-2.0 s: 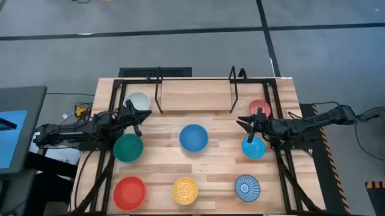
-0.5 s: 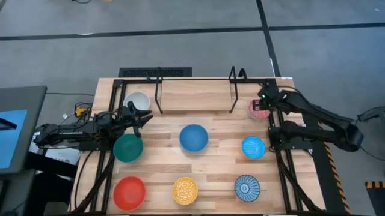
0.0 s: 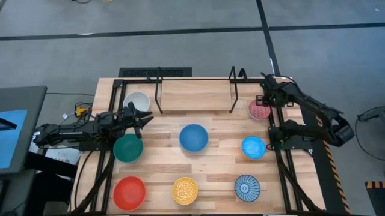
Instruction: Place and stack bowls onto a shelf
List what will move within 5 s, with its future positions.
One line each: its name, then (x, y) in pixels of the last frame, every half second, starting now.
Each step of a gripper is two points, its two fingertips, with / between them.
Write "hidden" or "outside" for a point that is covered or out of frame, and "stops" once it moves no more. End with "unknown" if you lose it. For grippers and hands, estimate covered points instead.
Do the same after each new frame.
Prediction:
wooden shelf with black frame: (196, 95) (196, 95) (196, 95) (194, 95) (188, 97) (185, 98) (187, 98) (189, 98) (191, 98) (193, 98) (196, 98)
robot's left gripper: (153, 114)/(154, 117) (150, 109)/(152, 112) (138, 99)/(141, 101) (130, 92)/(134, 93) (128, 93)/(132, 93) (132, 97)/(136, 97) (148, 96)/(151, 96) (152, 96)/(155, 96) (151, 96)/(155, 97) (149, 98)/(153, 99) (145, 95)/(148, 97)
robot's right gripper: (267, 104)/(275, 104) (266, 105)/(273, 105) (261, 104)/(268, 103) (245, 104)/(251, 101) (225, 105)/(229, 99) (224, 108)/(228, 101) (227, 100)/(231, 94) (226, 98)/(231, 92) stops

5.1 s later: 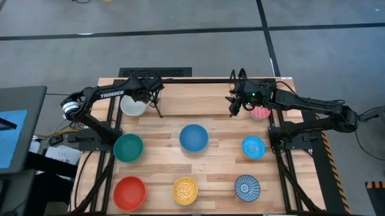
robot's left gripper: (141, 93)/(144, 96) (134, 94)/(138, 96) (127, 95)/(130, 97) (139, 94)/(143, 97) (123, 89)/(126, 91) (126, 92)/(130, 93) (125, 99)/(129, 100) (122, 114)/(126, 115) (123, 119)/(127, 119) (124, 115)/(128, 113) (131, 106)/(131, 106)

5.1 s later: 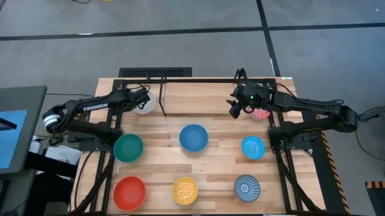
white bowl: (142, 102) (149, 80) (166, 72) (184, 85) (183, 92) stops
robot's left gripper: (129, 103)/(129, 103) (123, 73)/(123, 73) (163, 65)/(163, 65) (174, 79)/(174, 79) (175, 82)/(175, 82) (174, 81)/(176, 83) (172, 72)/(176, 75) (169, 87)/(173, 90) (156, 116)/(160, 120) (157, 119)/(161, 123) (167, 125)/(170, 128)
robot's right gripper: (226, 101)/(230, 95) (224, 101)/(228, 95) (220, 95)/(225, 89) (221, 97)/(226, 92) (220, 104)/(224, 98) (220, 105)/(224, 99) (221, 101)/(226, 95) (220, 105)/(224, 99) (212, 113)/(216, 107) (204, 127)/(207, 121) (201, 135)/(204, 131)

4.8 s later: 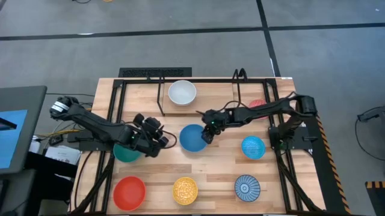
plain blue bowl: (194, 138) (198, 143) (195, 132) (195, 127) (193, 127) (190, 127) (188, 121) (186, 98) (183, 89) (182, 93) (183, 94)
robot's left gripper: (162, 122)/(165, 125) (170, 125)/(173, 129) (180, 121)/(183, 125) (183, 117)/(186, 125) (184, 114)/(187, 122) (185, 114)/(185, 115) (187, 110)/(187, 110) (180, 83)/(180, 83) (178, 76)/(178, 76) (183, 81)/(183, 81) (185, 83)/(185, 83)
robot's right gripper: (201, 134)/(205, 128) (200, 131)/(200, 130) (199, 118)/(199, 117) (200, 112)/(201, 111) (197, 116)/(198, 114) (196, 117)/(196, 116) (193, 122)/(196, 115) (205, 108)/(212, 99) (211, 115)/(217, 107) (212, 114)/(218, 107) (213, 111)/(219, 103)

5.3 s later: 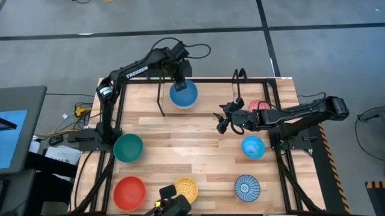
green bowl: (128, 148) (128, 148) (128, 148) (128, 148) (128, 148) (132, 146) (140, 143) (147, 140) (164, 115) (180, 90) (182, 89)
robot's left gripper: (182, 78)/(184, 82) (175, 82)/(177, 87) (158, 126)/(160, 131) (144, 149)/(147, 154) (138, 156)/(142, 160) (141, 162)/(141, 162) (144, 164)/(144, 164) (151, 162)/(151, 162) (165, 133)/(165, 133) (181, 100)/(181, 100) (180, 100)/(180, 100)
robot's right gripper: (213, 113)/(219, 105) (215, 118)/(221, 110) (210, 132)/(214, 123) (203, 137)/(206, 128) (203, 132)/(206, 123) (202, 128)/(206, 119) (201, 134)/(204, 125) (200, 137)/(202, 127) (200, 140)/(201, 129) (200, 136)/(202, 126) (201, 132)/(203, 123)

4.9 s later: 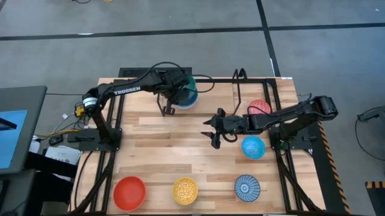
robot's left gripper: (180, 101)/(180, 101) (182, 102)/(182, 102) (182, 99)/(182, 103) (185, 99)/(184, 105) (184, 105)/(184, 110) (185, 103)/(185, 109) (186, 102)/(185, 108) (174, 106)/(173, 111) (150, 136)/(152, 141) (139, 165)/(140, 171) (131, 165)/(133, 170)
robot's right gripper: (201, 133)/(203, 123) (201, 132)/(203, 122) (201, 131)/(204, 121) (200, 130)/(203, 121) (201, 134)/(203, 124) (201, 134)/(203, 124) (201, 134)/(204, 125) (200, 134)/(202, 124) (186, 146)/(188, 138) (164, 177)/(164, 167) (148, 185)/(149, 175)

